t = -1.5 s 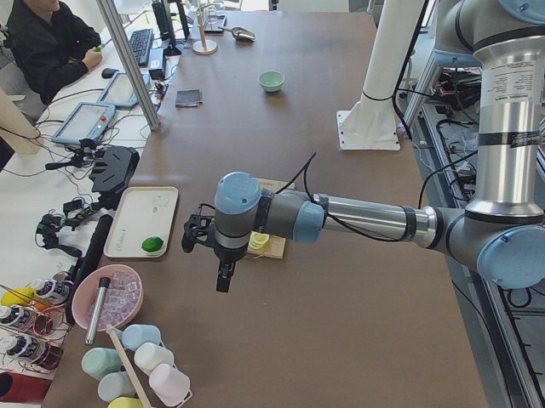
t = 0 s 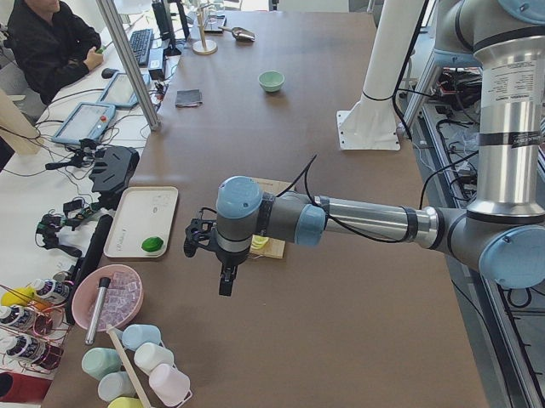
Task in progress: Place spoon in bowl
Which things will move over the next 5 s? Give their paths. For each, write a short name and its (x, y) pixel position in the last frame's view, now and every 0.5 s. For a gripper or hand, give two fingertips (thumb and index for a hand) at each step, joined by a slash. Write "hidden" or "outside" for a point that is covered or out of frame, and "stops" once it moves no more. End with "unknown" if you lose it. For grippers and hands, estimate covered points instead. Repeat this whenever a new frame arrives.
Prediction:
green bowl: (271, 82) (271, 82) (271, 82) (271, 82) (271, 82) (271, 82) (271, 82) (271, 82) (270, 82) (266, 87) (262, 91)
robot's left gripper: (226, 291)/(232, 260) (226, 290)/(232, 260) (226, 290)/(232, 260) (218, 274)/(227, 244) (203, 226)/(217, 201) (195, 216)/(207, 192) (198, 214)/(210, 190) (200, 212)/(212, 189) (201, 211)/(214, 189) (201, 211)/(214, 189) (212, 196)/(222, 175)
robot's right gripper: (277, 12)/(278, 6) (277, 13)/(279, 6) (276, 12)/(278, 6) (272, 11)/(273, 4) (260, 19)/(259, 13) (258, 38)/(255, 32) (261, 67)/(259, 60) (269, 80)/(267, 73) (271, 83)/(270, 80) (268, 81)/(268, 81) (263, 87)/(263, 87)

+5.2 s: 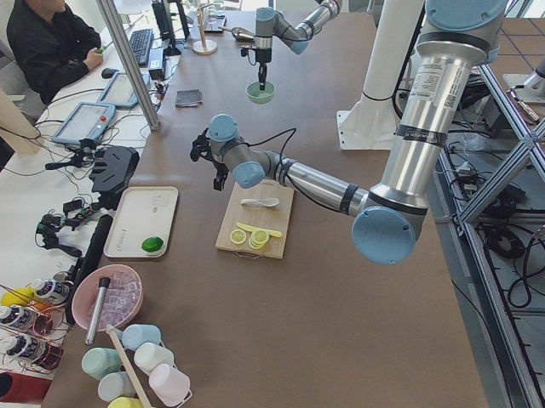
green bowl: (261, 93) (265, 103) (266, 111) (264, 116) (263, 122) stops
white spoon: (261, 202) (261, 202) (261, 202) (261, 202) (261, 202) (261, 202) (261, 202) (261, 202) (261, 198) (260, 172) (259, 146)
hand on the left: outside outside outside outside outside outside (52, 31)/(49, 34) (56, 19)/(54, 18) (59, 8)/(58, 3) outside outside
robot's left gripper: (220, 188)/(229, 168) (231, 185)/(239, 166) (230, 186)/(238, 168) (227, 188)/(235, 170) (227, 190)/(234, 172) (226, 199)/(233, 182) (238, 209)/(245, 192) (247, 210)/(253, 195) (252, 208)/(256, 198) (255, 197)/(256, 194) (252, 153)/(253, 150)
robot's right gripper: (262, 91)/(262, 91) (267, 103)/(267, 102) (274, 114)/(274, 114) (267, 119)/(267, 118) (263, 122)/(265, 120) (258, 111)/(263, 105) (253, 96)/(257, 91) (248, 89)/(253, 84) (246, 87)/(251, 82) (246, 86)/(251, 81) (252, 82)/(255, 77)

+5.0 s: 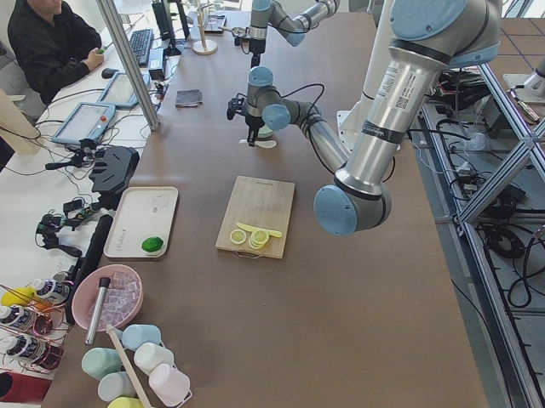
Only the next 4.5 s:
white spoon: (259, 144) (260, 122) (259, 121) (257, 123) stops
robot's left gripper: (252, 149)/(253, 146) (254, 121)/(255, 118) (252, 121)/(253, 118) (256, 125)/(259, 114) (248, 129)/(256, 114) (217, 163)/(230, 147) (196, 216)/(212, 194) (206, 272)/(217, 244) (221, 281)/(229, 253) (227, 286)/(234, 257)
robot's right gripper: (253, 82)/(255, 76) (257, 75)/(258, 69) (255, 66)/(256, 61) (254, 60)/(256, 55) (258, 51)/(258, 45) (266, 35)/(264, 27) (273, 16)/(273, 9) (275, 12)/(275, 5) stops

